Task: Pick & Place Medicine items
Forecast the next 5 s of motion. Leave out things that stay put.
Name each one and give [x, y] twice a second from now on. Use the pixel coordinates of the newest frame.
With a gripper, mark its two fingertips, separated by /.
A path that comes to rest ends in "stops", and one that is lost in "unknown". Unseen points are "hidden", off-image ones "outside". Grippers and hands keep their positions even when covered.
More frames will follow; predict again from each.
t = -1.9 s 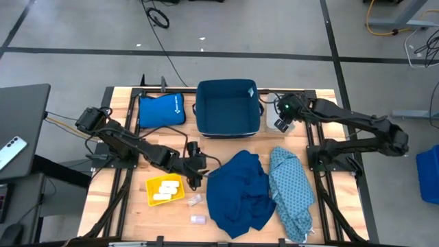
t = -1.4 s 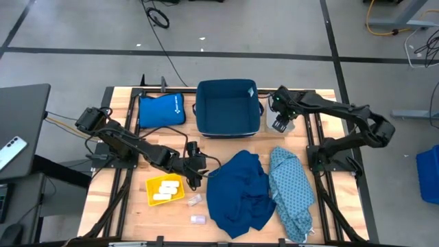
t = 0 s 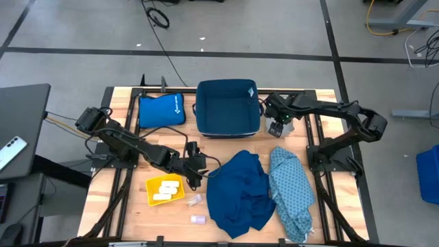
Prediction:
small white-capped medicine bottle: [195, 200] [195, 200] [195, 200] [195, 200] [195, 200] hidden hidden hidden hidden hidden [222, 187]
robot's left gripper: [207, 156]/[208, 169] [207, 155]/[208, 169] [201, 166]/[201, 180] [192, 189]/[190, 202] [194, 189]/[194, 202] [195, 193]/[195, 206] [197, 189]/[196, 195] [204, 177]/[204, 184] [220, 188]/[218, 195] [235, 195]/[231, 202] [230, 183]/[226, 191]
robot's right gripper: [274, 127]/[278, 119] [268, 110]/[273, 102] [246, 127]/[248, 117] [244, 141]/[246, 130] [245, 141]/[247, 130] [245, 141]/[247, 130] [245, 141]/[247, 130] [245, 142]/[247, 131] stops

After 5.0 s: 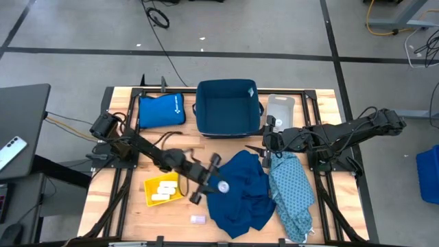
small white-capped medicine bottle: [222, 187] [219, 165] [218, 157] [218, 157] [218, 157] [218, 157] [219, 157] [219, 157] [220, 157] [223, 155] [231, 149]
robot's left gripper: [230, 183]/[226, 191] [223, 162]/[222, 169] [221, 154]/[222, 161] [221, 154]/[221, 160] [221, 153]/[221, 160] [221, 154]/[222, 161] [222, 155]/[222, 162] [222, 155]/[222, 161] [222, 156]/[222, 162] [220, 153]/[221, 169] [216, 157]/[217, 172]
robot's right gripper: [245, 145]/[246, 134] [241, 156]/[241, 145] [233, 160]/[233, 149] [228, 159]/[228, 148] [223, 164]/[223, 152] [223, 160]/[223, 148] [221, 162]/[221, 150] [220, 160]/[220, 153] [220, 160]/[220, 154] [220, 160]/[220, 153] [234, 147]/[235, 141]

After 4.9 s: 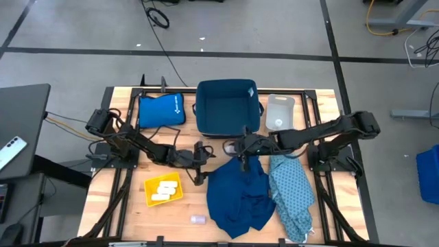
small white-capped medicine bottle: [231, 149] hidden hidden hidden hidden hidden hidden hidden hidden hidden [274, 110]
robot's left gripper: [216, 157]/[217, 172] [216, 160]/[216, 175] [215, 161]/[215, 176] [215, 161]/[215, 176] [214, 161]/[215, 176] [214, 161]/[214, 176] [214, 161]/[214, 176] [214, 161]/[214, 176] [214, 161]/[214, 176] [211, 166]/[210, 181] [193, 194]/[186, 210]
robot's right gripper: [229, 152]/[230, 145] [256, 127]/[258, 121] [273, 109]/[277, 104] [277, 105]/[281, 101] [272, 109]/[276, 106] [271, 111]/[275, 108] [272, 114]/[276, 111] [270, 114]/[276, 108] [270, 107]/[275, 102] [264, 112]/[269, 106] [260, 127]/[263, 119]

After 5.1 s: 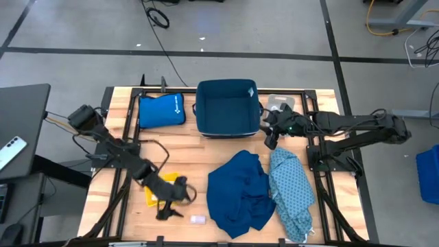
pale pink medicine bottle: [198, 220] [198, 220] [198, 219] [198, 214] [197, 201] [208, 180] [222, 157] [232, 151] [235, 146] [236, 144] [237, 141]
robot's left gripper: [190, 201]/[183, 217] [195, 214]/[188, 231] [196, 213]/[192, 227] [196, 212]/[195, 219] [193, 197]/[192, 204] [202, 168]/[202, 174] [220, 150]/[219, 156] [229, 144]/[228, 151] [235, 141]/[234, 148] stops
robot's right gripper: [259, 128]/[263, 120] [259, 132]/[262, 125] [259, 135]/[262, 127] [259, 135]/[262, 127] [258, 139]/[261, 131] [248, 154]/[249, 145] [243, 157]/[244, 148] [241, 155]/[243, 143] [238, 154]/[240, 142] [238, 149]/[239, 143] [238, 148]/[239, 142]

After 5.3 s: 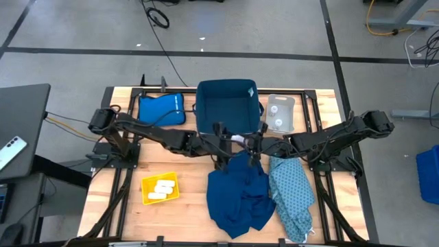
pale pink medicine bottle: [238, 139] [252, 137] [260, 140] [259, 142] [259, 141] [259, 141] [259, 138] [259, 134] [253, 132] [254, 131] [256, 130]
robot's left gripper: [236, 135]/[236, 152] [241, 141]/[238, 158] [248, 130]/[244, 147] [248, 128]/[242, 145] [259, 133]/[253, 150] [260, 133]/[257, 147] [260, 135]/[258, 143] [261, 130]/[260, 137] [255, 129]/[254, 136] [256, 131]/[254, 138] [260, 124]/[259, 131]
robot's right gripper: [238, 143]/[240, 137] [247, 139]/[250, 133] [258, 147]/[260, 140] [257, 147]/[259, 139] [256, 146]/[258, 138] [256, 146]/[258, 138] [256, 146]/[258, 138] [254, 144]/[259, 129] [255, 144]/[261, 133] [255, 148]/[259, 138] [266, 169]/[267, 160]

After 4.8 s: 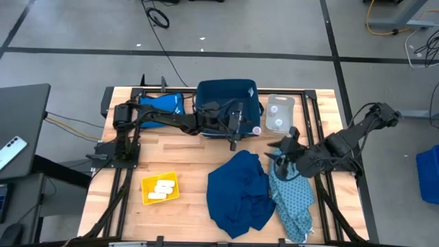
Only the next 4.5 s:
robot's left gripper: [259, 126]/[258, 134] [260, 126]/[259, 133] [261, 133]/[261, 140] [259, 126]/[261, 132] [263, 124]/[264, 130] [263, 122]/[265, 129] [264, 123]/[265, 129] [264, 124]/[266, 130] [262, 126]/[266, 140] [255, 135]/[259, 148]
robot's right gripper: [264, 153]/[267, 145] [267, 157]/[270, 149] [266, 145]/[270, 135] [260, 135]/[266, 127] [256, 129]/[263, 122] [259, 132]/[265, 125] [261, 130]/[265, 126] [260, 131]/[264, 126] [262, 131]/[266, 127] [275, 125]/[279, 120]

